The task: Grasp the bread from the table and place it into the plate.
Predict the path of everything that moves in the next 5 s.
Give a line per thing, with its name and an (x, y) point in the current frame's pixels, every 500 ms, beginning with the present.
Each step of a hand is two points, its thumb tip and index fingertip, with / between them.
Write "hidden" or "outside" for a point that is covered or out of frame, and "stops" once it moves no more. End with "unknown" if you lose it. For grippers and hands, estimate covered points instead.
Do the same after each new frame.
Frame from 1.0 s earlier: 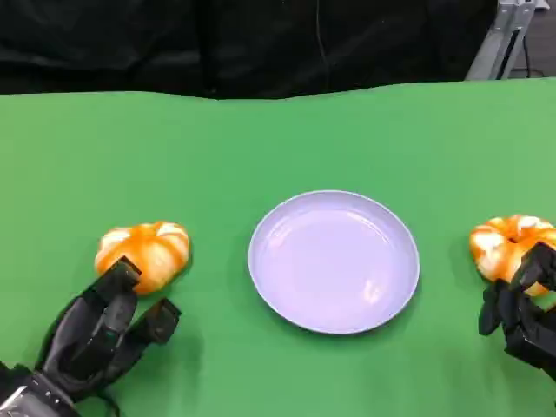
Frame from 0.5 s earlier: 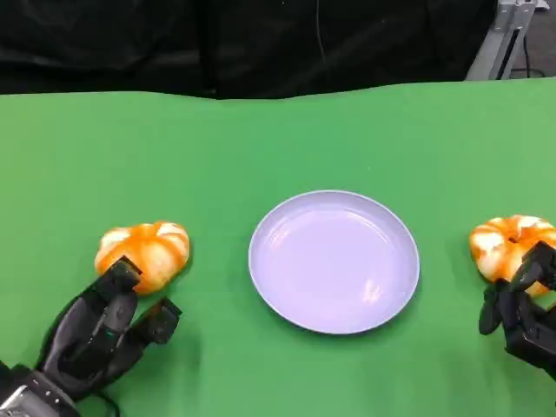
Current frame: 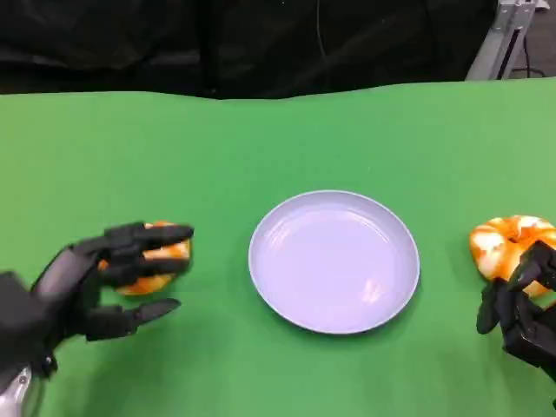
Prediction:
orange and white bread bun: (142, 257) (142, 257) (142, 257) (142, 257) (142, 257) (149, 257) (188, 218) (252, 211) (283, 227) (303, 247) (320, 262)
left robot hand: (178, 303)/(191, 231) (171, 297)/(188, 219) (163, 290)/(184, 206) (160, 289)/(176, 215) (157, 288)/(168, 224) (165, 281)/(175, 232) (200, 247)/(208, 194) (261, 242)/(273, 187) (286, 254)/(304, 188) (300, 268)/(325, 190) (312, 276)/(342, 191)

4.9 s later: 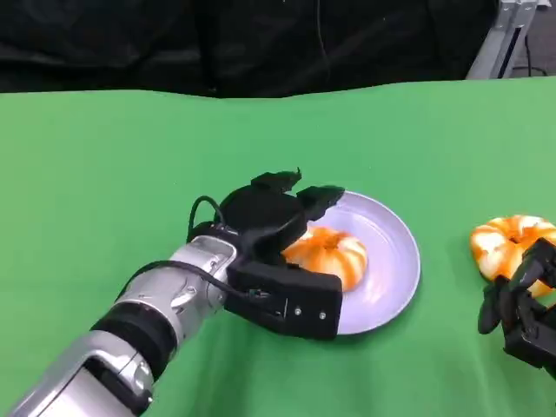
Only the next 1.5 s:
left robot hand: (311, 280)/(342, 191) (314, 259)/(340, 189) (223, 291)/(206, 243) (186, 326)/(149, 281)

